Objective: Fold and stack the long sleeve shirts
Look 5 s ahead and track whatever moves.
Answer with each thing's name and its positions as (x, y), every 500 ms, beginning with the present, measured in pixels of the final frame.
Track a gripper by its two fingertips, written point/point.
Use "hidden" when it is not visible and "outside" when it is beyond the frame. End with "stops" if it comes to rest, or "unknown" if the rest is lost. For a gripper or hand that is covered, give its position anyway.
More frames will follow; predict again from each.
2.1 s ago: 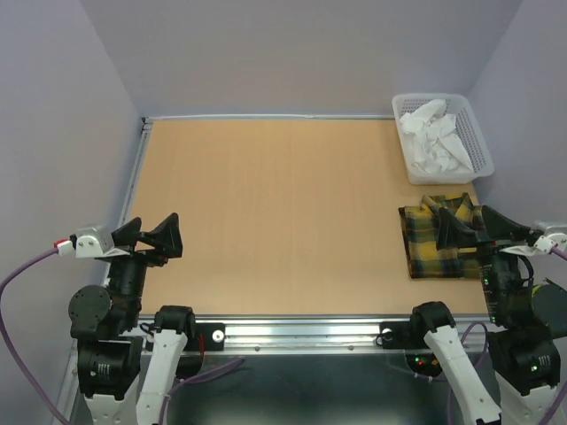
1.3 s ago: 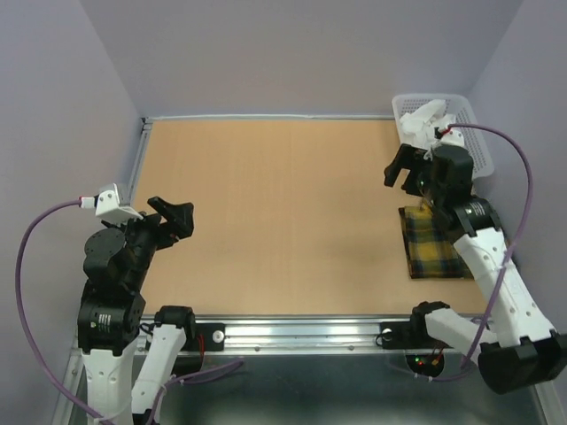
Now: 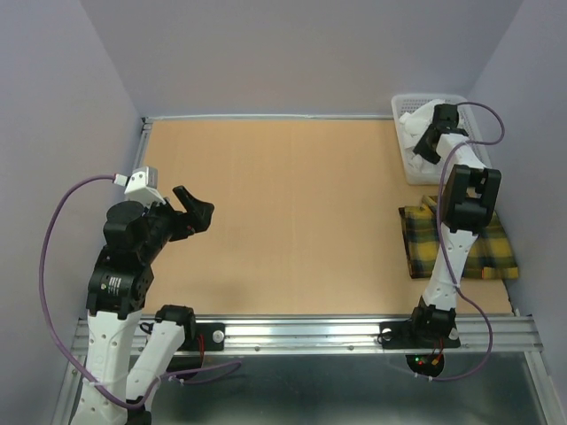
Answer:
white long sleeve shirt: (433, 138) (417, 107) (402, 75) (339, 108) (288, 164) (281, 171) (281, 171) (281, 171) (281, 171) (282, 168) (273, 156)
robot's left gripper: (185, 211)/(213, 204) (185, 211)/(213, 204) (183, 209)/(211, 201) (178, 210)/(207, 201) (188, 221)/(212, 209) (210, 232)/(229, 217) (221, 209)/(240, 196) (230, 192)/(249, 181) (247, 199)/(264, 192) (256, 180)/(256, 180) (254, 126)/(254, 126)
robot's right gripper: (420, 155)/(428, 160) (451, 106)/(451, 106) (418, 2)/(418, 2) (287, 99)/(306, 88) (292, 202)/(318, 185) (333, 206)/(360, 205) (333, 208)/(358, 210) (331, 204)/(356, 204) (329, 205)/(353, 205) (329, 208)/(350, 209) (316, 209)/(334, 206)

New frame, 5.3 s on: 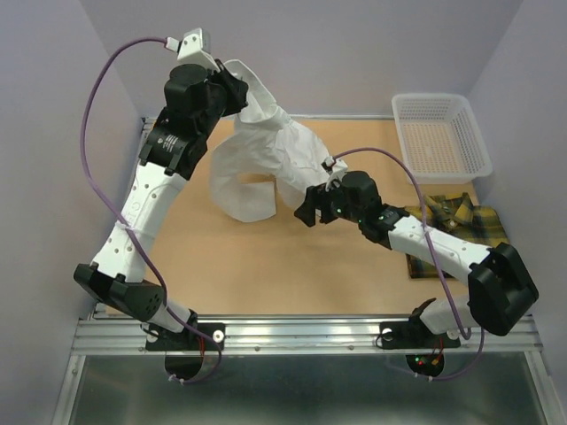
white long sleeve shirt: (268, 149) (233, 124) (208, 142) (210, 142) (209, 142) (178, 158) (218, 200) (257, 212) stops
robot's left gripper: (244, 84)/(244, 84) (199, 34)/(199, 34) (179, 31)/(179, 31) (175, 34)/(175, 34) (144, 36)/(144, 36) (44, 51)/(44, 51) (102, 87)/(102, 87) (172, 148)/(173, 148) (169, 122)/(191, 106) (177, 199)/(198, 185) (193, 220)/(204, 213)
robot's right gripper: (294, 212)/(312, 204) (299, 212)/(319, 204) (280, 226)/(300, 211) (259, 222)/(277, 206) (276, 197)/(276, 197) (326, 172)/(326, 172) (335, 169)/(335, 169) (341, 180)/(341, 180) (336, 152)/(356, 149) (280, 242)/(293, 228) (271, 257)/(283, 249)

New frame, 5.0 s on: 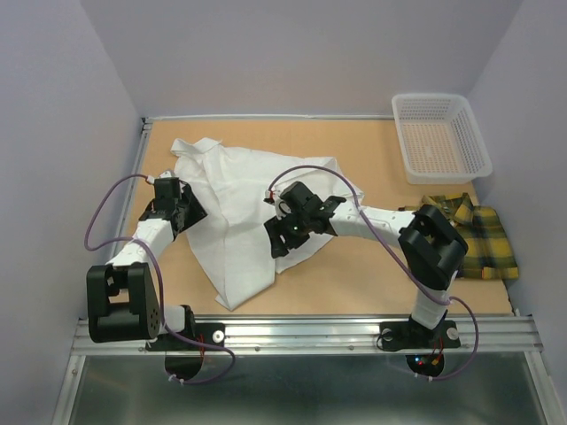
white long sleeve shirt: (256, 212) (255, 210) (254, 207) (269, 199) (279, 197) (279, 204) (279, 204) (275, 207) (254, 226) (261, 230) (267, 234)
robot's left gripper: (192, 220)/(204, 213) (199, 225)/(211, 218) (202, 224)/(213, 218) (206, 223)/(219, 217) (216, 236)/(228, 230) (206, 214)/(227, 203) (193, 186)/(207, 178) (196, 191)/(201, 188) (160, 236)/(163, 234) (182, 219)/(200, 204) (224, 200)/(241, 191)
robot's right gripper: (271, 257)/(283, 248) (267, 261)/(272, 259) (261, 229)/(261, 229) (291, 77)/(291, 77) (312, 74)/(334, 74) (303, 158)/(323, 153) (280, 247)/(295, 236) (290, 260)/(301, 251) (309, 261)/(322, 255) (323, 222)/(339, 218) (318, 214)/(342, 211)

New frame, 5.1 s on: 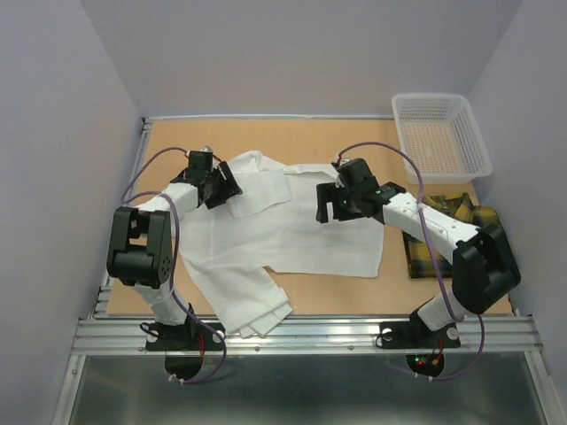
white long sleeve shirt: (268, 235) (268, 235) (268, 235) (268, 230) (270, 226) stops
robot's left gripper: (225, 200)/(241, 191) (223, 202)/(239, 194) (235, 193)/(235, 193) (229, 123)/(229, 123) (238, 98)/(238, 98) (230, 79)/(256, 81) (201, 119)/(229, 111) (219, 219)/(243, 212) (222, 226)/(246, 219) (223, 225)/(248, 219) (227, 236)/(250, 229)
robot's right gripper: (318, 217)/(342, 214) (318, 229)/(341, 227) (316, 236)/(338, 234) (315, 241)/(335, 240) (313, 243)/(332, 242) (320, 239)/(342, 238) (322, 184)/(341, 184) (312, 188)/(327, 187) (320, 179)/(336, 176) (350, 147)/(367, 144) (327, 169)/(347, 166)

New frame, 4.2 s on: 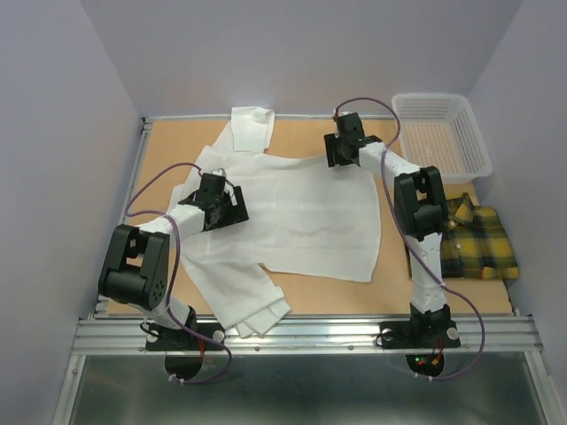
robot's left gripper: (223, 225)/(247, 218) (228, 233)/(252, 227) (211, 212)/(234, 203) (199, 190)/(217, 181) (196, 211)/(213, 203) (187, 206)/(204, 195) (209, 177)/(221, 170) (207, 171)/(219, 165) (204, 160)/(215, 153) (196, 153)/(209, 144) (166, 150)/(189, 131)
robot's right gripper: (334, 162)/(350, 159) (343, 149)/(362, 146) (331, 200)/(351, 199) (344, 221)/(360, 221) (349, 233)/(365, 234) (353, 234)/(372, 236) (342, 187)/(356, 188) (336, 171)/(347, 172) (344, 162)/(354, 165) (347, 152)/(360, 156) (356, 146)/(380, 152)

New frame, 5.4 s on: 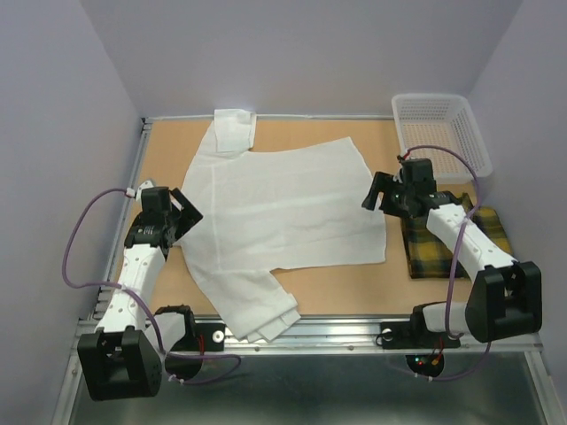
white long sleeve shirt: (272, 218) (272, 218) (269, 213) (268, 209) stops
robot's left gripper: (176, 233)/(197, 215) (184, 240)/(201, 224) (182, 224)/(198, 209) (175, 215)/(193, 198) (176, 251)/(194, 234) (182, 260)/(195, 247) (197, 249)/(198, 249) (198, 250)/(198, 250) (198, 250)/(198, 250) (199, 248)/(199, 248) (191, 244)/(191, 244)
robot's right gripper: (362, 204)/(383, 210) (356, 221)/(371, 227) (357, 225)/(370, 230) (358, 209)/(375, 216) (364, 213)/(387, 222) (366, 221)/(389, 231) (368, 225)/(392, 236) (371, 240)/(391, 249) (371, 242)/(385, 250) (374, 243)/(375, 243) (376, 226)/(376, 226)

